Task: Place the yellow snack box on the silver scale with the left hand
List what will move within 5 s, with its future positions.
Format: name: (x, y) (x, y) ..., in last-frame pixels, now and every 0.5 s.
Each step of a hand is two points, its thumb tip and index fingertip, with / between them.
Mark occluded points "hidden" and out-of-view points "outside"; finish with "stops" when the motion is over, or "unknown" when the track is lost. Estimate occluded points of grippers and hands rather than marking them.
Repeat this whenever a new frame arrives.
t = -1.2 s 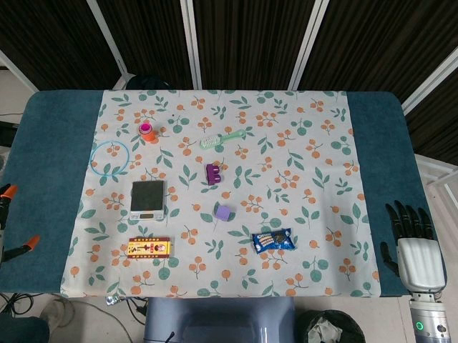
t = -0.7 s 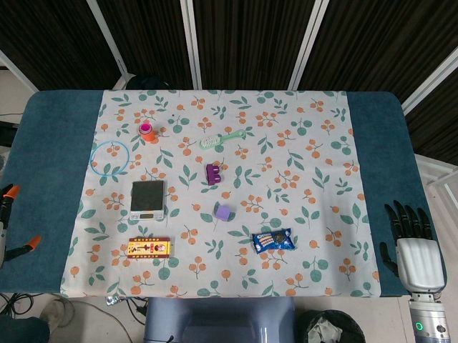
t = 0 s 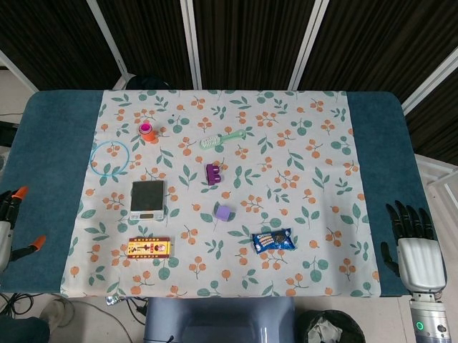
left robot hand: (44, 237)/(26, 187) (62, 229)/(72, 195) (89, 236)/(105, 207) (100, 241)/(115, 214) (109, 239)/(124, 213) (114, 239)/(129, 215) (117, 239)/(132, 215) (117, 239)/(132, 215) (117, 240)/(133, 215) (119, 241)/(134, 209) (120, 251)/(136, 206)

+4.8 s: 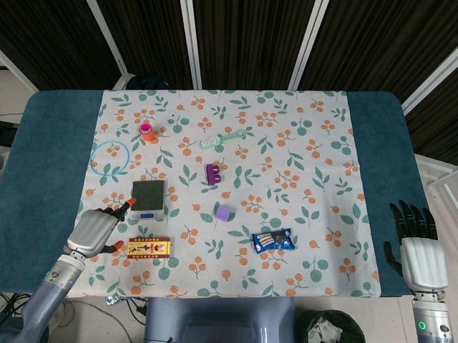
yellow snack box: (149, 247) (149, 247) (149, 247) (149, 247) (149, 246) (149, 238) (145, 217) (141, 201) (143, 197) stops
left robot hand: (122, 242)/(135, 199) (118, 265)/(136, 217) (132, 268)/(147, 221) (138, 265)/(152, 221) (140, 261)/(155, 221) (141, 251)/(154, 213) (138, 231)/(150, 190) (132, 213)/(147, 174) (134, 209)/(148, 171) (133, 208)/(148, 170) (129, 208)/(144, 165)

